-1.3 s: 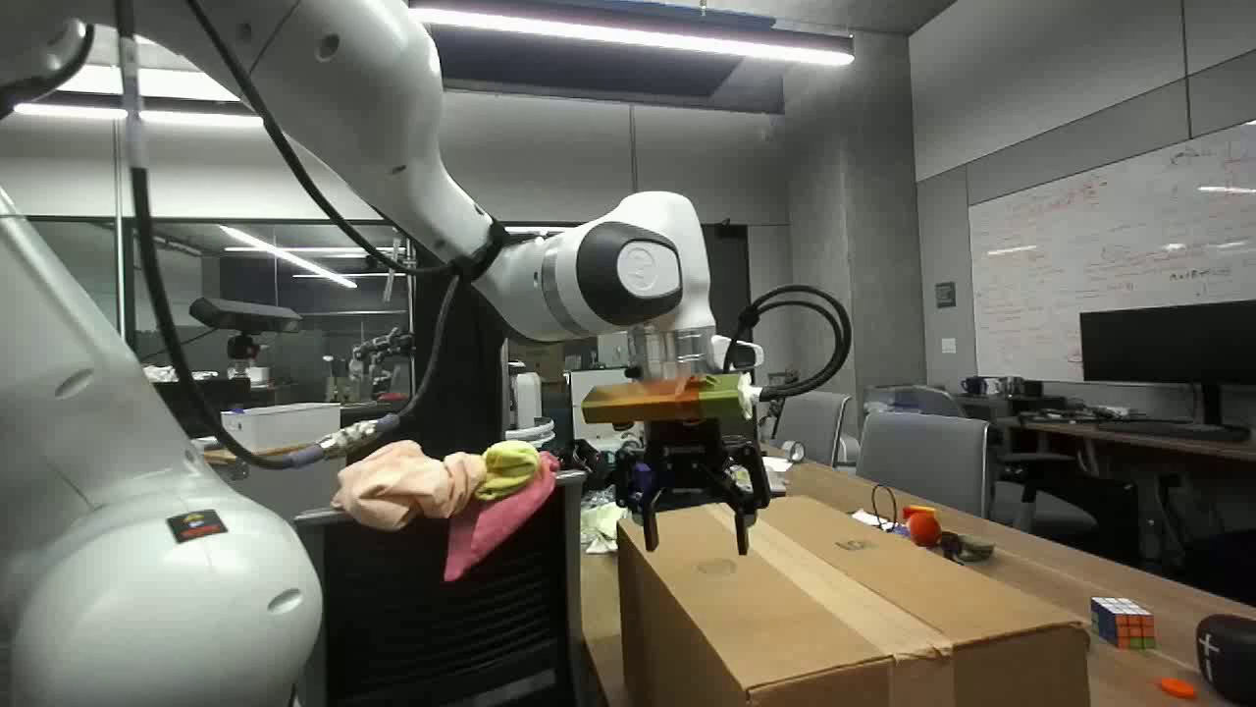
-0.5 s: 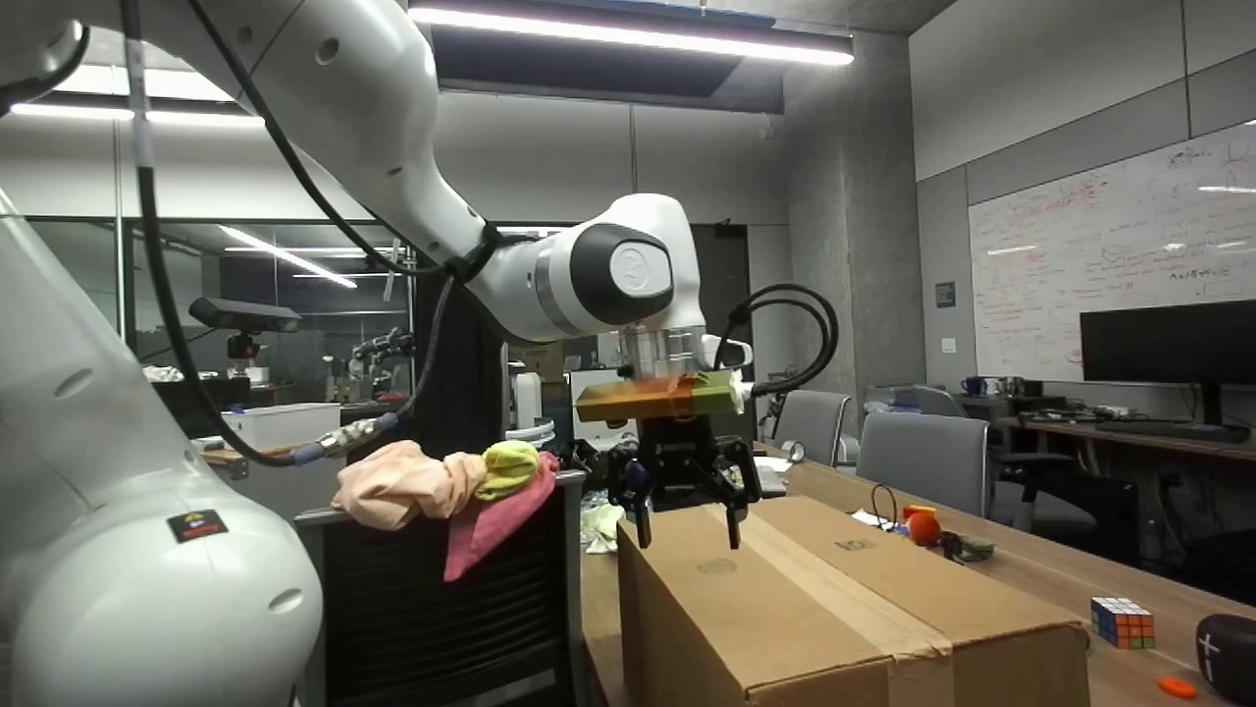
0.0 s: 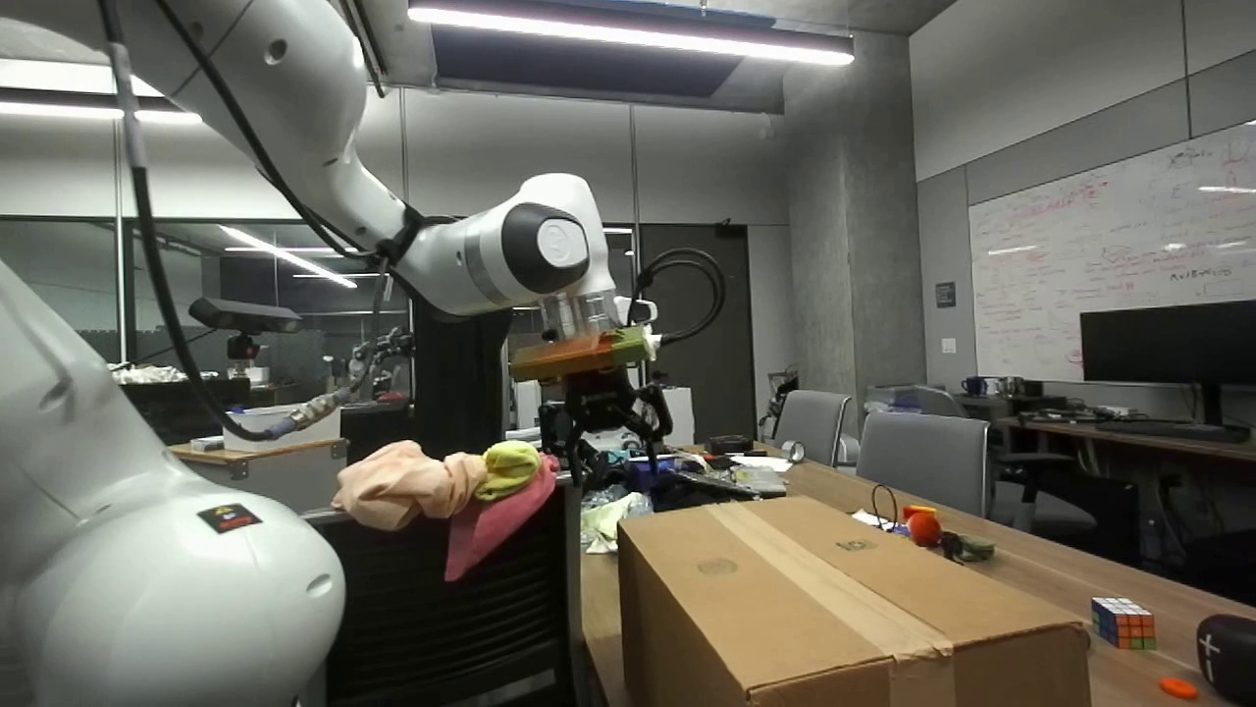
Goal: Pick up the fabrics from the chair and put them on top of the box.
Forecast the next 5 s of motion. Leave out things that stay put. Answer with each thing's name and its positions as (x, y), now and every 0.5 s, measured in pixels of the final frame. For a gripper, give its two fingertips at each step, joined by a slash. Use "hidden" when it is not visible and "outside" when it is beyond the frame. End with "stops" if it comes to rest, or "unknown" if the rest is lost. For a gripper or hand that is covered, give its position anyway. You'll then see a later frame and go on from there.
gripper: (655, 472)/(584, 484) (567, 450)/(500, 451) (509, 442)/(442, 440) (449, 460)/(383, 453) (411, 464)/(345, 451) (404, 464)/(340, 456) (415, 477)/(352, 480) (418, 485)/(373, 492) (411, 487)/(399, 489) (417, 481)/(406, 485) (416, 441)/(405, 445)

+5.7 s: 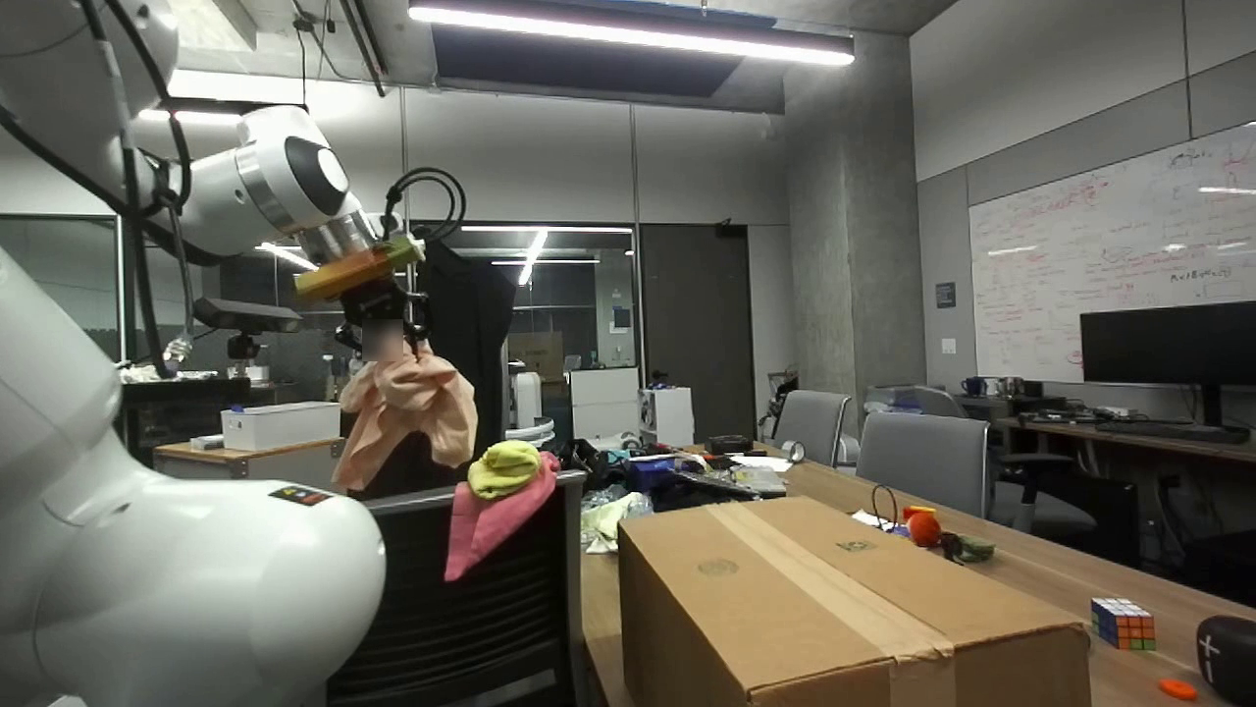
peach cloth: (406, 407) (489, 372) (603, 361) (710, 386) (766, 389) (810, 426) (860, 568) stops
gripper: (419, 365)/(409, 370) (495, 328)/(486, 334) (610, 310)/(600, 316) (711, 339)/(701, 346) (765, 333)/(754, 339) (803, 324)/(778, 338) (815, 318)/(755, 351) (714, 366)/(655, 399) (587, 393)/(530, 412) (533, 406)/(476, 409) (516, 432)/(460, 434)

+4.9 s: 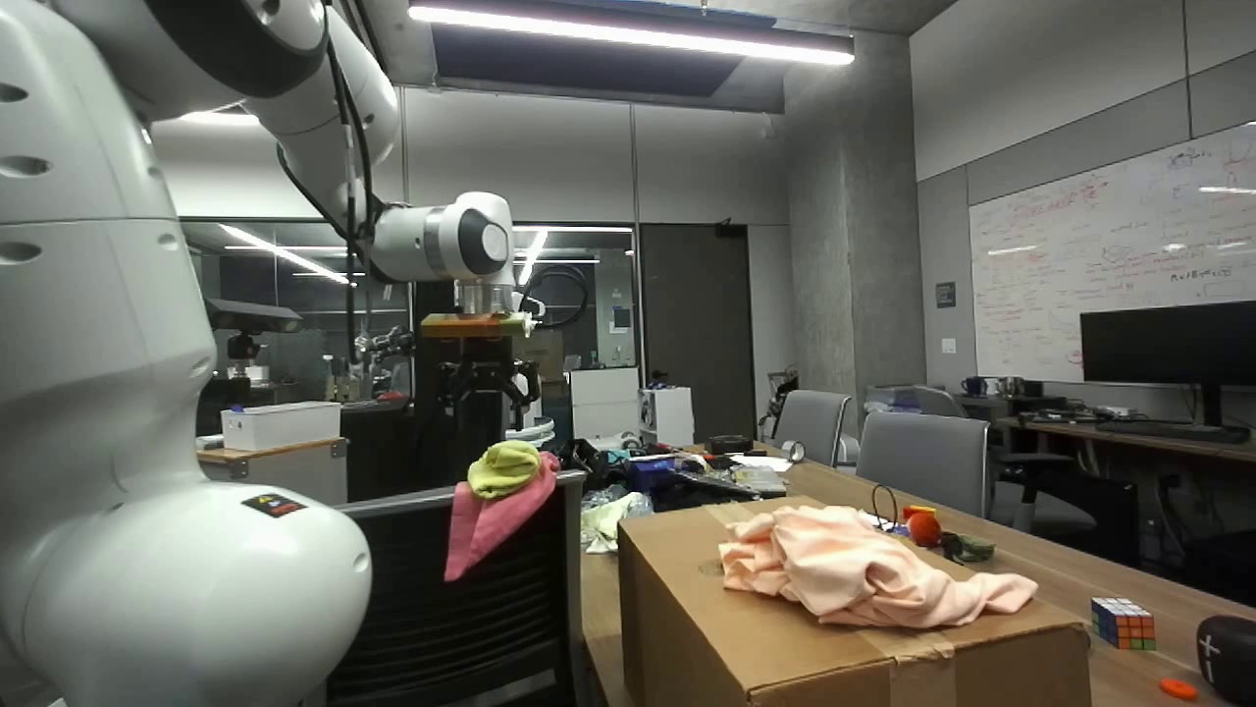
yellow cloth: (504, 469) (504, 469) (506, 469) (510, 469) (515, 468) (516, 466) (518, 464) (558, 468) (605, 473) (660, 464) (735, 447)
gripper: (519, 429)/(462, 431) (506, 442)/(451, 444) (520, 448)/(466, 457) (537, 450)/(486, 468) (536, 455)/(504, 469) (523, 459)/(518, 462) (523, 456)/(519, 458) (543, 453)/(539, 455) (608, 466)/(604, 468) (660, 455)/(656, 458) (740, 440)/(736, 443)

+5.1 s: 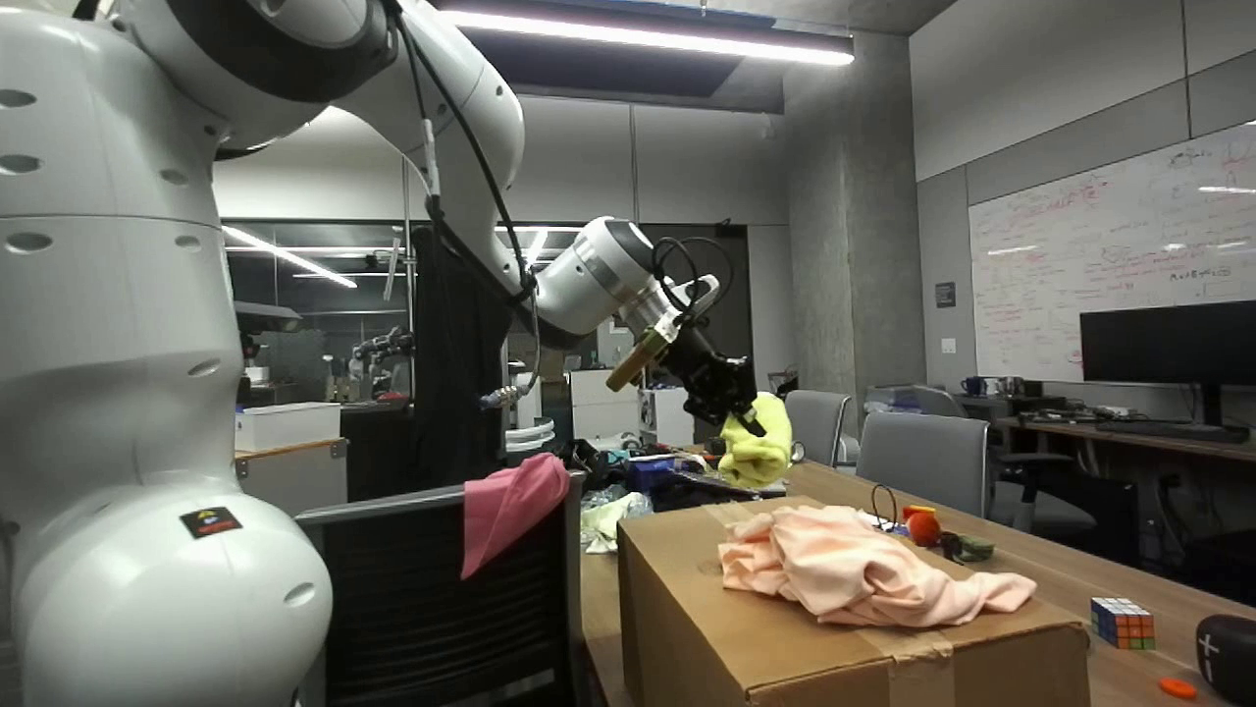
yellow cloth: (756, 442) (811, 452) (868, 520) (866, 530) stops
gripper: (761, 436)/(757, 438) (807, 426)/(802, 428) (822, 415)/(795, 428) (765, 424)/(722, 444) (636, 433)/(590, 448) (561, 436)/(507, 443) (527, 462)/(467, 467) (534, 457)/(476, 469) (541, 447)/(487, 459) (544, 447)/(492, 458) (557, 455)/(508, 472)

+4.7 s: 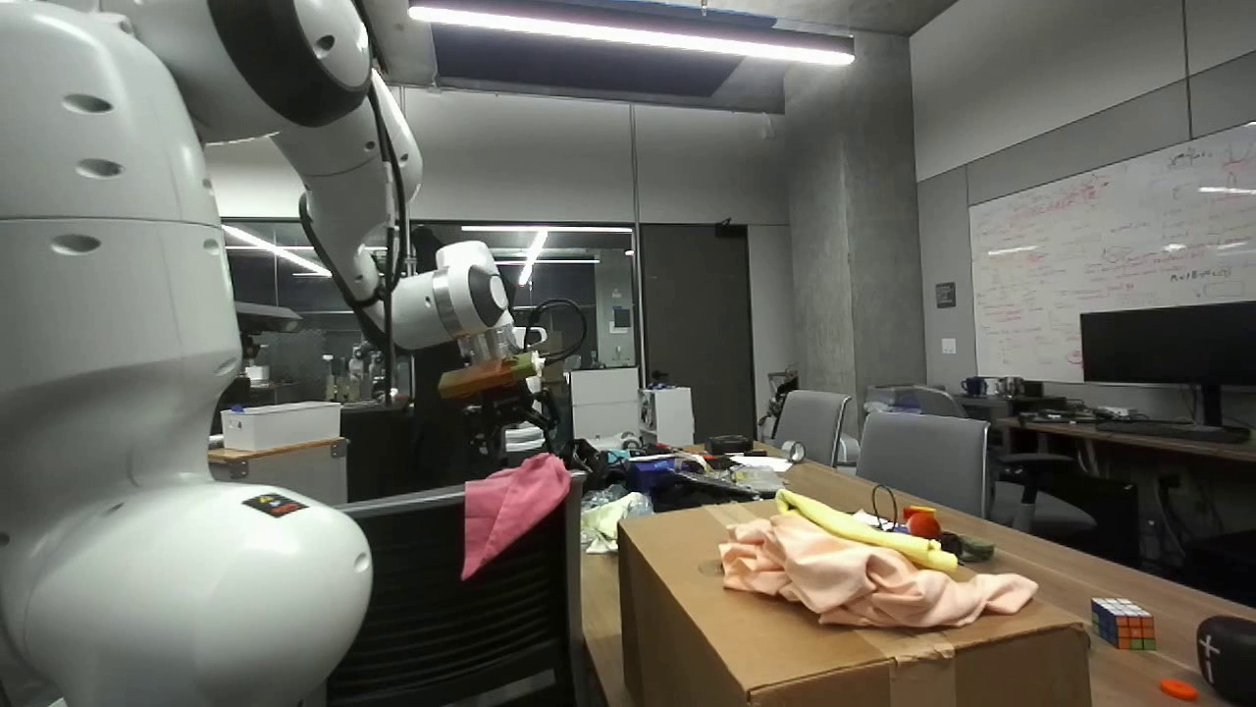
pink cloth: (510, 507) (513, 507) (524, 505) (524, 505) (534, 484) (549, 454) (597, 435) (661, 421) (726, 407) (757, 448) (788, 490)
gripper: (549, 450)/(499, 463) (561, 458)/(513, 478) (560, 460)/(522, 477) (550, 468)/(538, 473) (547, 467)/(544, 469) (563, 418)/(560, 419) (595, 374)/(592, 375) (642, 359)/(639, 361) (733, 340)/(730, 342) (794, 341)/(791, 343) (816, 338)/(786, 355)

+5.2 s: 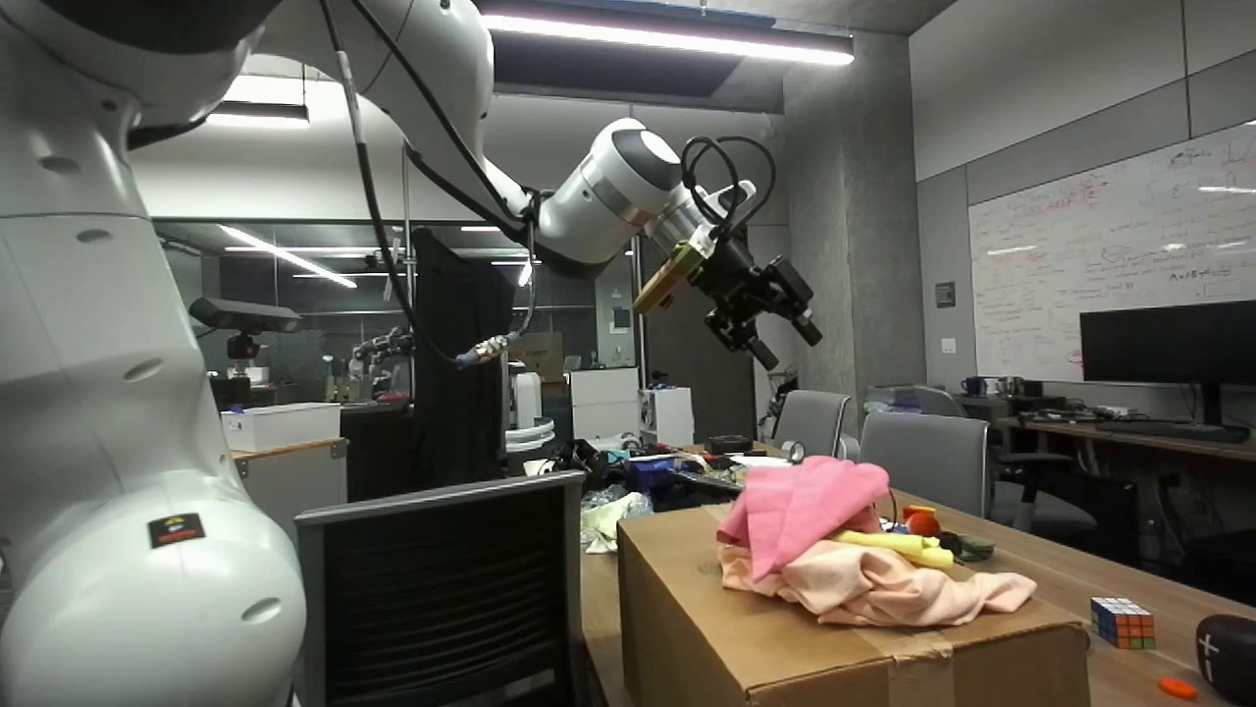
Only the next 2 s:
gripper: (817, 341)/(776, 365) (758, 408)/(699, 430) (726, 452)/(657, 476) (720, 424)/(649, 447) (699, 407)/(623, 427)

